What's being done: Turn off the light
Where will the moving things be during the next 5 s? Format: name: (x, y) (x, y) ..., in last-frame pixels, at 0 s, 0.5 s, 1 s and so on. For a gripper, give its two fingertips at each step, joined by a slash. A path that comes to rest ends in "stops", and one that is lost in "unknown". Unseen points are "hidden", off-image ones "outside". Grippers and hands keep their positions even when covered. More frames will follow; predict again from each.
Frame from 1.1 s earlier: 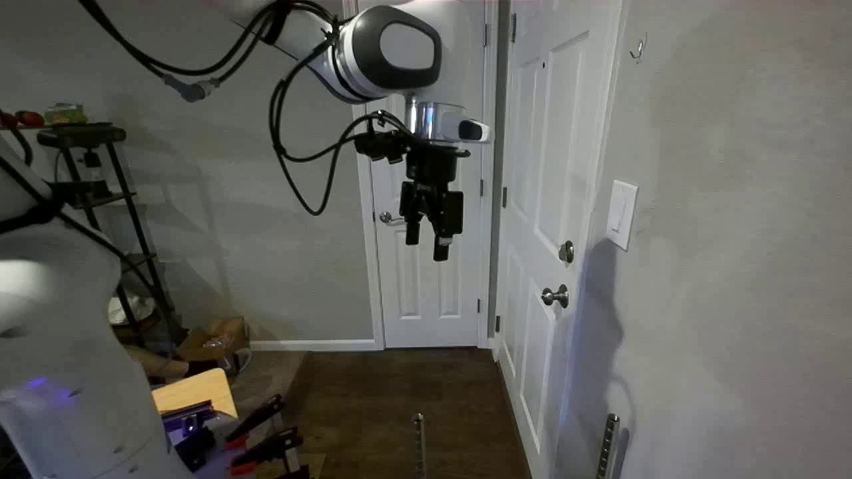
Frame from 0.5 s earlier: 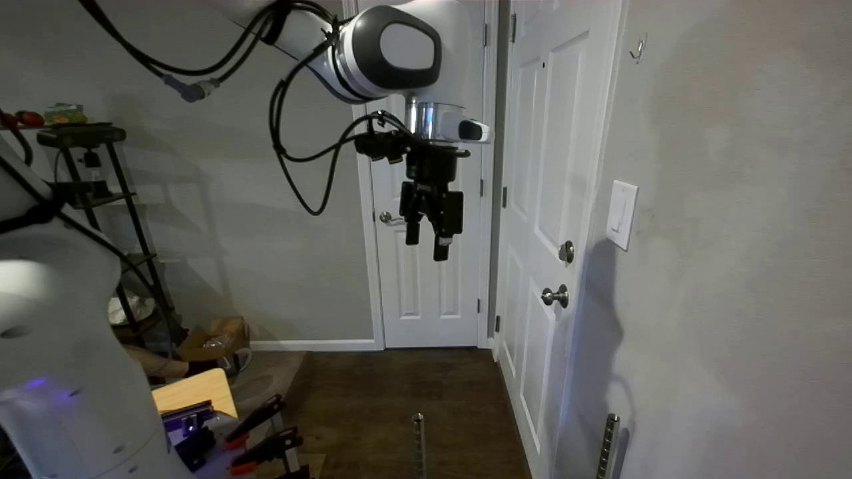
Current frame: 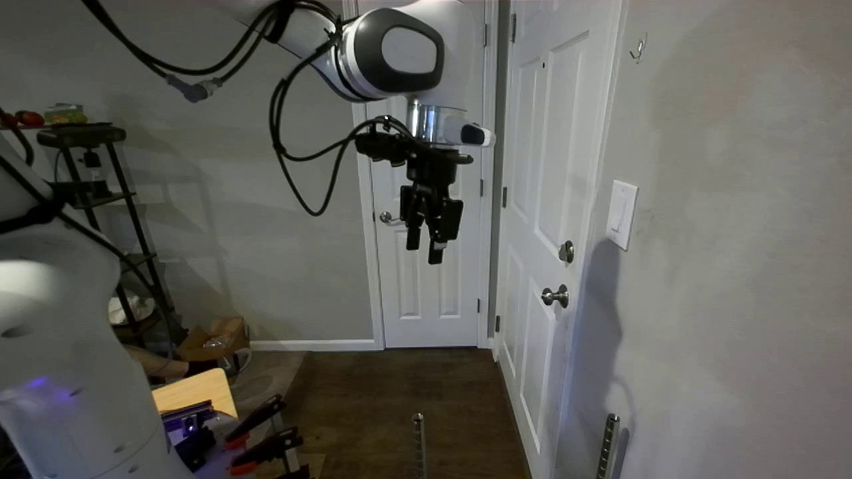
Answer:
gripper: (435, 264)/(414, 251) (432, 261)/(423, 255) (454, 262)/(454, 262) (498, 259)/(497, 259) (525, 253)/(525, 252) (548, 241)/(547, 241) (565, 236)/(565, 236) (581, 231)/(580, 231) (606, 223)/(606, 223) (615, 221)/(615, 221) (602, 227)/(602, 227)

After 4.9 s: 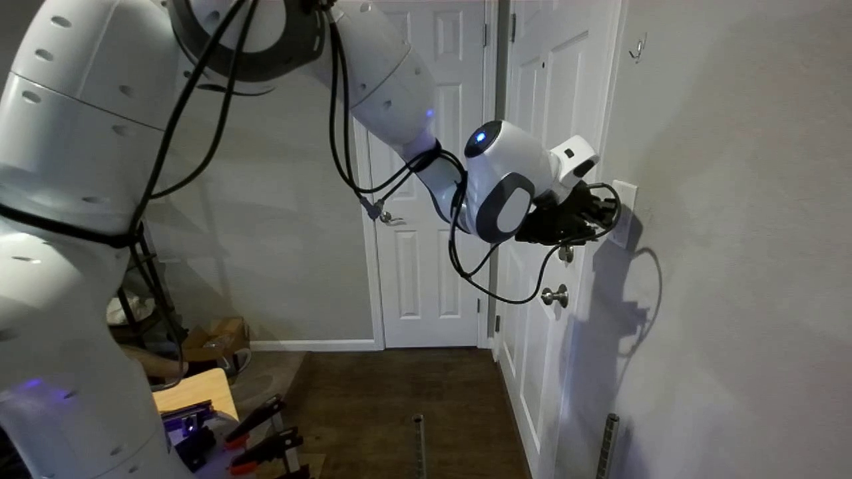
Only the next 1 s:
gripper: (607, 225)/(607, 225) (576, 229)/(576, 229) (594, 235)/(594, 235)

